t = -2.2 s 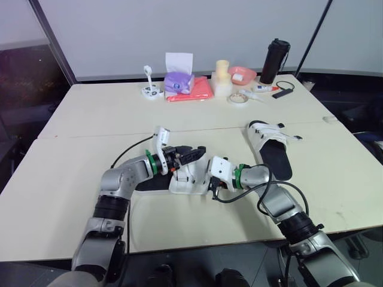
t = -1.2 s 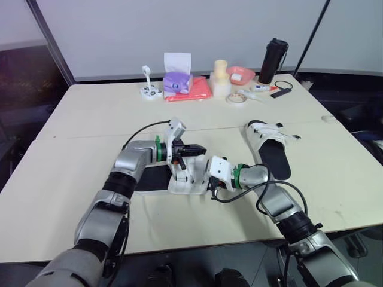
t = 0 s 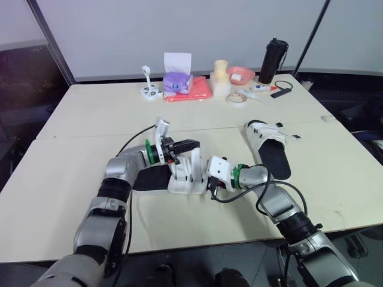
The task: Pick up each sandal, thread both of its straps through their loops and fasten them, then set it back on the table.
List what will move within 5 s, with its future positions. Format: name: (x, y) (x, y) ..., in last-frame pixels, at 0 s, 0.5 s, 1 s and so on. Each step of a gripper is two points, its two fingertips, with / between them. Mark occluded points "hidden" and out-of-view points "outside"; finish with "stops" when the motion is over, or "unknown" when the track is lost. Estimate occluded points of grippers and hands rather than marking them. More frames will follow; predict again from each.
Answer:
white sandal with black sole: (177, 178) (177, 178) (177, 178) (177, 178) (177, 178) (177, 178) (178, 177) (184, 176) (189, 173) (190, 172) (195, 169)
left gripper: (200, 145)/(198, 142) (197, 149)/(196, 147) (193, 152)/(189, 147) (191, 153)/(180, 141) (205, 149)/(194, 136) (187, 154)/(177, 139) (172, 150)/(164, 145) (176, 175)/(172, 173) (189, 160)/(185, 158) (206, 169)/(200, 170) (210, 164)/(204, 167)
right gripper: (196, 180)/(196, 184) (196, 180)/(196, 184) (197, 180)/(197, 184) (197, 181)/(197, 185) (196, 181)/(196, 184) (196, 181)/(196, 184) (199, 185)/(199, 188) (220, 183)/(220, 185) (221, 182)/(221, 184) stops

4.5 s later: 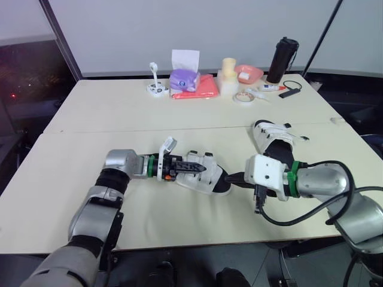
white sandal with black sole: (190, 172) (195, 169) (189, 146) (176, 138) (168, 146) (161, 147) (145, 148) (134, 149) (147, 148) (173, 145) (177, 145)
left gripper: (206, 169)/(200, 170) (210, 164)/(204, 167) (204, 137)/(200, 140) (188, 120)/(185, 124) (178, 121)/(176, 125) (172, 121)/(167, 123) (161, 120)/(148, 118) (153, 119)/(136, 116) (161, 117)/(157, 123) (184, 112)/(180, 119) (189, 113)/(185, 120)
right gripper: (224, 178)/(224, 180) (224, 180)/(224, 182) (222, 182)/(222, 184) (220, 185)/(220, 187) (219, 186)/(219, 188) (218, 187)/(218, 189) (216, 189)/(216, 190) (214, 190)/(214, 191) (211, 187)/(211, 189) stops

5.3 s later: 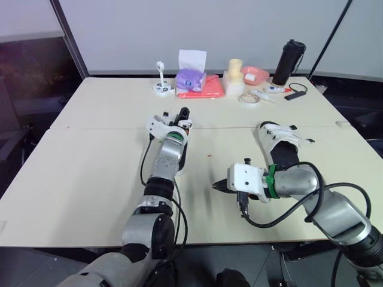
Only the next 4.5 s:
white sandal with black sole: (174, 143) (175, 145) (176, 146) (177, 146) (177, 146) (178, 146) (181, 146) (181, 150) (180, 150) (177, 149)
left gripper: (186, 108)/(182, 116) (187, 114)/(183, 121) (188, 119)/(183, 124) (189, 118)/(185, 123) (190, 117)/(185, 123) (190, 119)/(185, 123) (197, 117)/(187, 117) (200, 143)/(190, 142) (202, 152)/(190, 146) (186, 165)/(172, 152)
right gripper: (212, 185)/(212, 187) (212, 185)/(212, 187) (212, 186)/(212, 188) (211, 186)/(211, 188) (211, 186)/(211, 188) (211, 186)/(211, 188) (211, 186)/(211, 188) (210, 185)/(210, 187) (210, 184)/(210, 186) (224, 171)/(224, 173)

